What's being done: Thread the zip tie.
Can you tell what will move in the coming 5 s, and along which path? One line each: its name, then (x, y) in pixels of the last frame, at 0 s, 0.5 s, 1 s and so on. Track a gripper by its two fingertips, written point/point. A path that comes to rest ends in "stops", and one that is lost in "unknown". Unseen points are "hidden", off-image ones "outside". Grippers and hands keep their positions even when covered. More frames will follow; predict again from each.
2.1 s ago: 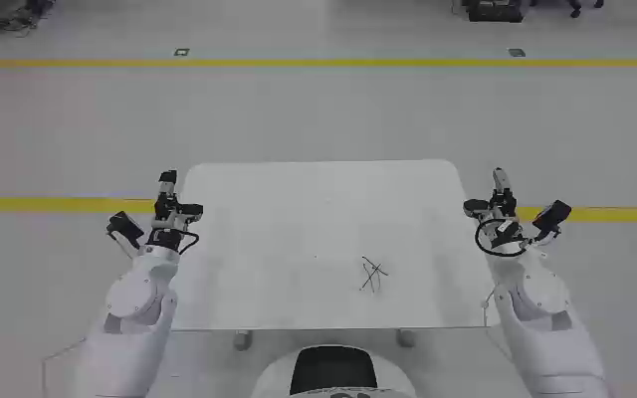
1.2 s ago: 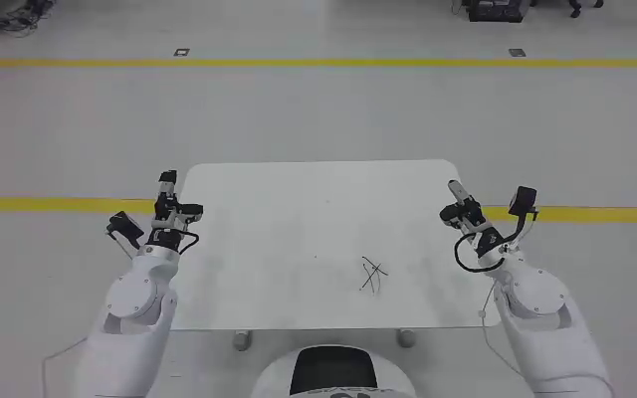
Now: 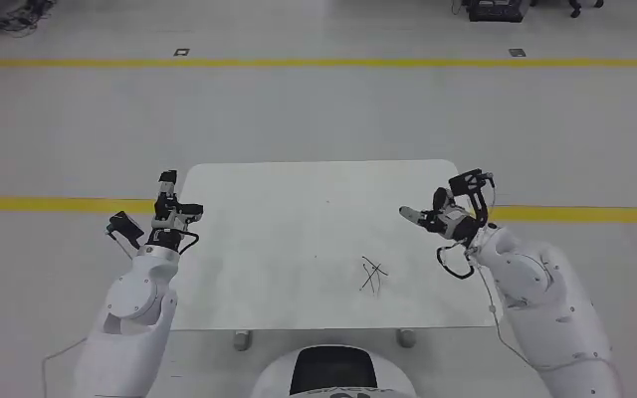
robot's right gripper: (399, 212)/(437, 196) (365, 239)/(402, 197) (358, 251)/(390, 204) (369, 285)/(383, 231) (370, 293)/(380, 239) (369, 298)/(373, 244) (367, 299)/(373, 246) (368, 301)/(373, 248) (372, 303)/(372, 249) (369, 299)/(372, 247) (371, 286)/(373, 265)

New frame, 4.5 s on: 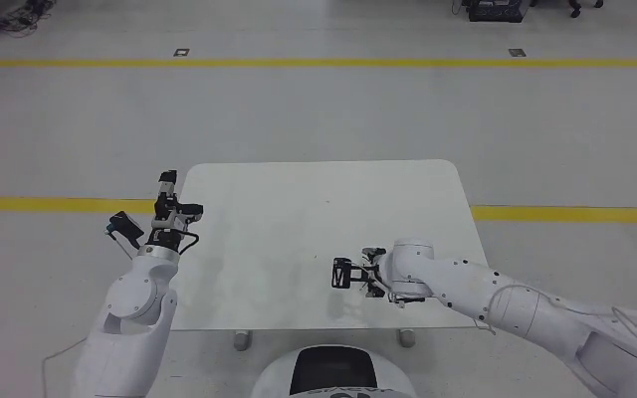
robot's right gripper: (369, 299)/(372, 247) (371, 286)/(373, 265) (371, 286)/(372, 267) (371, 286)/(372, 266) (370, 285)/(371, 263) (367, 287)/(367, 263) (367, 280)/(367, 271) (366, 281)/(366, 269) (365, 280)/(366, 270) (365, 280)/(367, 271) (367, 277)/(367, 276)

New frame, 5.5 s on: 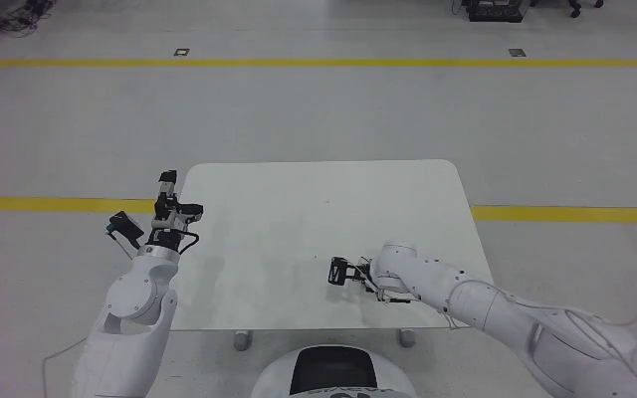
black zip tie: hidden hidden hidden hidden hidden hidden (379, 274) (375, 282) (372, 278) (369, 255) (357, 252)
robot's right gripper: (365, 281)/(366, 272) (366, 283)/(367, 274) (366, 279)/(366, 278) (366, 279)/(366, 278) (365, 269)/(365, 268) (375, 268)/(375, 268) (371, 268)/(371, 268) (372, 284)/(372, 283) (371, 278)/(372, 278) (364, 243)/(364, 243) (351, 241)/(352, 240)

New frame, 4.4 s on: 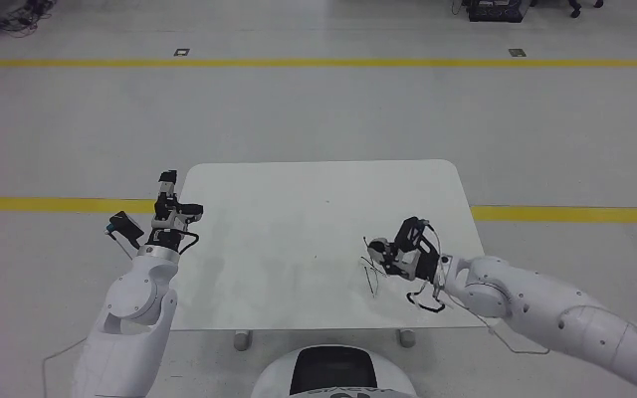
black zip tie: (371, 256) (359, 253) (347, 250) (351, 249) (376, 249) (377, 245) (371, 241) (367, 237) (370, 233) (363, 233) (360, 232)
robot's left gripper: (194, 208)/(171, 174) (194, 208)/(171, 174) (194, 208)/(171, 174) (194, 208)/(171, 174) (194, 208)/(171, 174) (194, 208)/(171, 174) (224, 220)/(216, 186) (244, 226)/(243, 195) (299, 257)/(313, 235) (333, 269)/(348, 249) (340, 266)/(347, 244)
robot's right gripper: (367, 249)/(367, 249) (354, 239)/(354, 239) (344, 247)/(344, 247) (347, 244)/(348, 244) (380, 245)/(380, 246) (376, 245)/(376, 245) (367, 234)/(367, 234) (366, 235)/(366, 235) (372, 229)/(372, 229) (362, 229)/(362, 230) (361, 226)/(361, 227)

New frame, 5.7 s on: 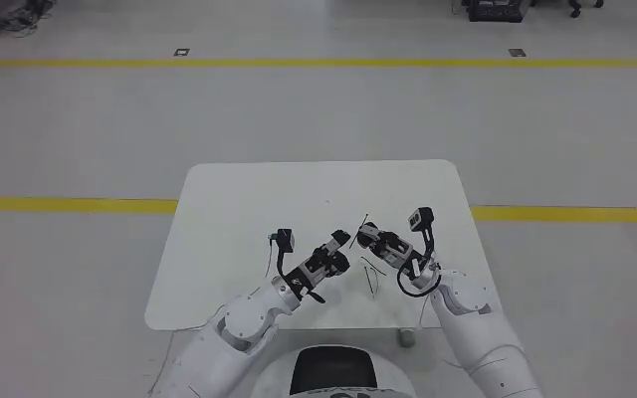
black zip tie: (358, 231) (357, 235) (355, 239) (354, 238) (353, 241) (353, 241) (352, 241) (352, 241) (347, 244) (348, 250) (346, 267)
robot's left gripper: (342, 258)/(344, 235) (343, 259)/(346, 236) (343, 261)/(348, 238) (342, 261)/(348, 239) (345, 255)/(348, 241) (347, 254)/(350, 246) (349, 252)/(350, 250) (348, 250)/(348, 250) (344, 251)/(344, 250) (348, 252)/(348, 252) (336, 276)/(336, 276)
robot's right gripper: (359, 228)/(359, 228) (358, 234)/(358, 234) (355, 235)/(355, 235) (354, 235)/(354, 235) (355, 239)/(355, 239) (355, 237)/(355, 237) (354, 237)/(354, 237) (354, 238)/(354, 238) (376, 230)/(370, 246) (382, 229)/(374, 250) (388, 259)/(380, 278)

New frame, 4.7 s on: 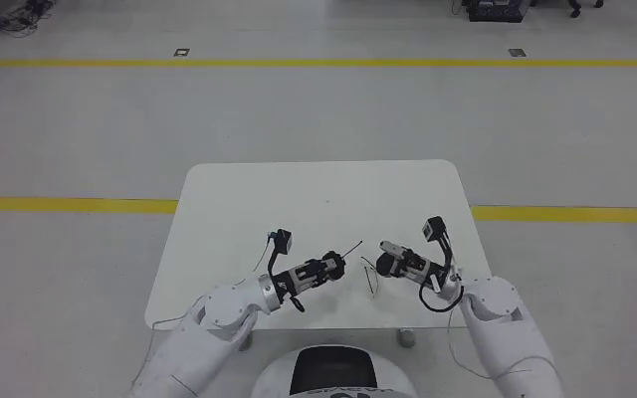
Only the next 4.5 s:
black zip tie: (346, 254) (345, 276) (351, 293) (355, 298) (355, 291) stops
robot's left gripper: (342, 261)/(342, 261) (339, 281)/(339, 281) (343, 296)/(343, 296) (343, 303)/(343, 303) (346, 297)/(346, 296) stops
robot's right gripper: (383, 244)/(378, 264) (383, 264)/(379, 280) (375, 271)/(374, 287) (377, 274)/(371, 292) (374, 275)/(365, 297) (386, 271)/(373, 292) (373, 282)/(370, 286) (372, 285)/(372, 286) stops

